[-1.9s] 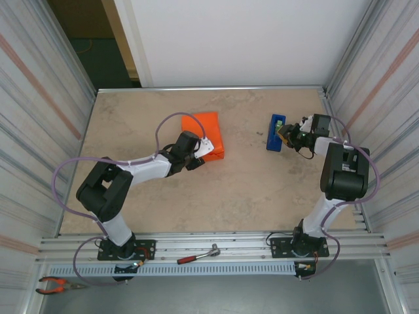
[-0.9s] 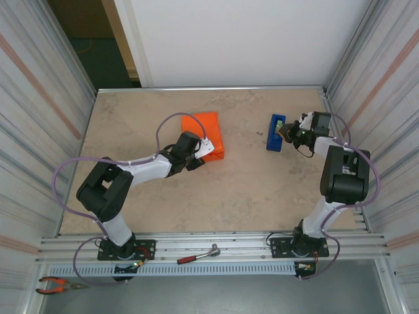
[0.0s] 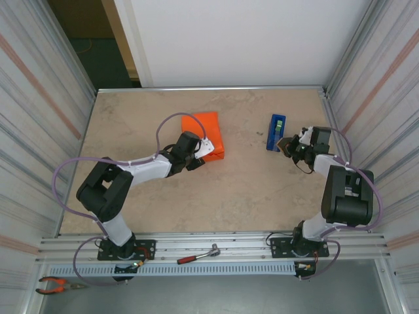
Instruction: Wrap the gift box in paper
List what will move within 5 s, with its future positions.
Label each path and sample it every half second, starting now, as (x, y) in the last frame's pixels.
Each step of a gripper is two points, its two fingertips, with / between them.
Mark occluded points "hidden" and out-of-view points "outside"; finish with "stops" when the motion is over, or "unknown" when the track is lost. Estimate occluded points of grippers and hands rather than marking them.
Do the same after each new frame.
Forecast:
robot's right gripper: (277, 143)/(277, 143) (277, 147)/(277, 147) (273, 147)/(273, 148) (265, 146)/(265, 146) (228, 156)/(229, 156) (210, 161)/(210, 161) (210, 157)/(210, 157) stops

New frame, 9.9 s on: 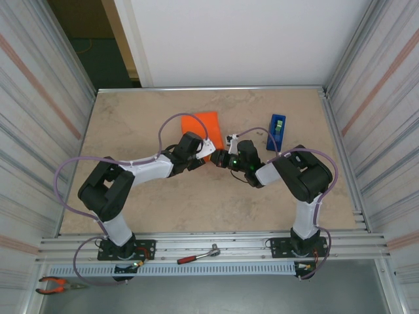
orange paper-wrapped gift box: (202, 137) (202, 137) (202, 137) (202, 137) (202, 137) (202, 137) (202, 139) (207, 135) (209, 142) (209, 144) (208, 146)
robot's left gripper: (193, 145)/(200, 158) (191, 144)/(199, 157) (180, 132)/(192, 142) (177, 131)/(191, 140) (163, 116)/(178, 116) (181, 123)/(193, 119) (190, 120)/(194, 119) (198, 110)/(198, 110) (201, 124)/(201, 124) (198, 129)/(198, 129) (176, 120)/(192, 126)
robot's right gripper: (208, 154)/(209, 154) (209, 153)/(209, 154) (209, 153)/(209, 153) (207, 147)/(208, 147) (212, 139)/(219, 141) (229, 137)/(240, 140) (240, 139)/(251, 144) (235, 138)/(245, 142) (221, 136)/(232, 138) (217, 133)/(229, 135) (216, 141)/(228, 142)

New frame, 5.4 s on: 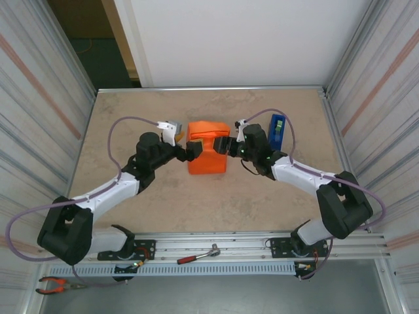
robot's left gripper: (184, 133)/(202, 141) (185, 134)/(203, 140) (181, 132)/(197, 136) (181, 128)/(198, 132) (181, 133)/(197, 137) (171, 126)/(192, 130) (177, 135)/(194, 140) (183, 137)/(197, 140) (187, 135)/(196, 137) (189, 133)/(191, 133) (189, 133)/(189, 133)
robot's right gripper: (215, 141)/(228, 142) (215, 136)/(228, 136) (214, 136)/(226, 136) (214, 143)/(226, 142) (213, 138)/(226, 137) (213, 139)/(225, 139) (213, 140)/(225, 140) (214, 141)/(226, 141) (215, 140)/(228, 139) (214, 138)/(223, 137) (215, 137)/(222, 136)

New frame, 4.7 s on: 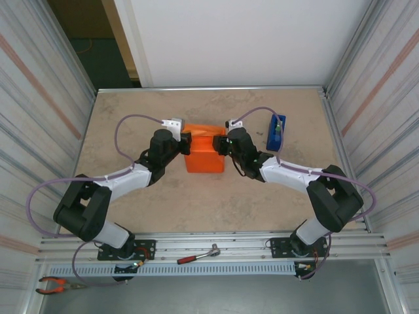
orange paper-wrapped gift box: (204, 148) (202, 147) (197, 150) (194, 151) stops
robot's left gripper: (190, 132)/(190, 133) (188, 132)/(188, 132) (167, 127)/(185, 129) (170, 135)/(188, 137) (167, 137)/(185, 138) (169, 138)/(186, 139) (170, 138)/(187, 139) (166, 139)/(185, 140) (165, 139)/(183, 140) (170, 140)/(187, 141) (171, 139)/(187, 141)
robot's right gripper: (216, 137)/(223, 136) (215, 138)/(221, 137) (213, 139)/(216, 138) (211, 137)/(213, 137) (204, 134)/(226, 133) (205, 137)/(225, 137) (201, 142)/(219, 143) (201, 141)/(218, 144) (202, 142)/(219, 146) (203, 142)/(221, 145) (207, 141)/(224, 143)

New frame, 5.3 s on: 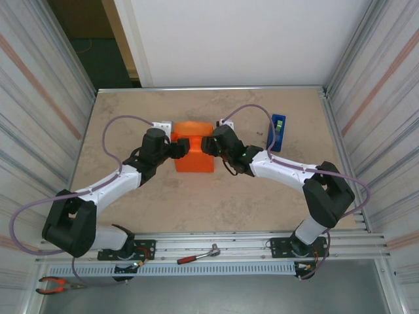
robot's left gripper: (171, 139)/(186, 140) (175, 138)/(183, 139) (178, 139)/(184, 139) (172, 134)/(187, 136) (179, 136)/(193, 138) (180, 136)/(191, 137) (153, 125)/(173, 125) (166, 138)/(186, 141) (170, 137)/(189, 139) stops
robot's right gripper: (206, 141)/(218, 141) (210, 140)/(213, 140) (215, 139)/(215, 139) (216, 140)/(217, 140) (216, 140)/(216, 140) (216, 141)/(217, 141) (217, 141)/(217, 141) (216, 141)/(217, 141) (213, 143)/(227, 142) (211, 131)/(234, 133) (205, 141)/(224, 141)

